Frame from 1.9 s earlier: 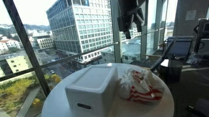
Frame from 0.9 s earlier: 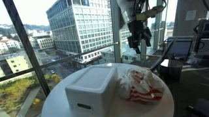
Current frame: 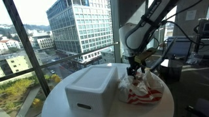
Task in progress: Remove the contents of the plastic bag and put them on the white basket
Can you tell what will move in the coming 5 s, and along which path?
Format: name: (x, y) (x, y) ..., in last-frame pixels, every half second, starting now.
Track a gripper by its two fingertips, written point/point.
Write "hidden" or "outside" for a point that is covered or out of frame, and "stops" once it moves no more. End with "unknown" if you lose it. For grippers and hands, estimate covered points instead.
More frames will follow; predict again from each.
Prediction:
crumpled pink cloth: (138, 82) (138, 85) (138, 85) (138, 86) (127, 72) (115, 57) (104, 46) (100, 58) (96, 71) stops
gripper: (143, 73)/(135, 80) (140, 78)/(132, 84) (142, 82)/(137, 87) (142, 84)/(140, 85) (149, 69)/(148, 70) (136, 44)/(135, 45) (108, 31)/(107, 31) (102, 57)/(101, 57) (105, 57)/(98, 60) (129, 40)/(117, 43) (143, 55)/(132, 59)

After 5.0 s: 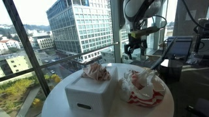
red and white plastic bag: (142, 88) (142, 89) (143, 91) (143, 93) (143, 93) (145, 93) (145, 89) (145, 95) stops
plush radish with green leaves: hidden hidden hidden (135, 92) (137, 93) (146, 94) hidden (142, 93) (142, 93) (142, 93) (142, 88)
gripper: (143, 55)/(132, 59) (144, 73)/(134, 77) (139, 85)/(128, 89) (139, 93)/(129, 97) (140, 94)/(132, 97) (144, 93)/(141, 95) (145, 83)/(139, 86) (153, 83)/(141, 88) (146, 86)/(133, 90) (146, 90)/(139, 92) (142, 83)/(140, 83)

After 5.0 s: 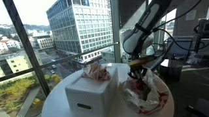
plush radish with green leaves: (142, 88) (137, 67) (115, 60) (111, 62) (108, 64) (106, 65) (111, 67) stops
gripper: (142, 83)/(140, 83) (134, 60)/(132, 60) (112, 53)/(111, 54) (96, 59)/(94, 60) (101, 56)/(92, 58) (109, 56)/(97, 58) (112, 57)/(100, 60) (122, 63)/(110, 66) (140, 75)/(127, 77) (148, 83)/(136, 84) (148, 88)/(136, 90)

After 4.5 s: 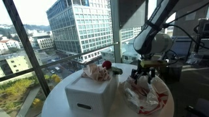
black glasses: (142, 92) (142, 92) (142, 93) (142, 93) (141, 94) (139, 87) (126, 68) (104, 62) (91, 72) (89, 82) (89, 82)
gripper: (149, 83)/(137, 84) (148, 88)/(136, 90) (148, 91)/(137, 93) (150, 94)/(141, 95) (144, 94)/(140, 95) (146, 87)/(142, 88) (134, 65)/(130, 67) (110, 58)/(107, 59) (97, 70)/(94, 72) (96, 72)/(89, 75) (114, 68)/(102, 73)

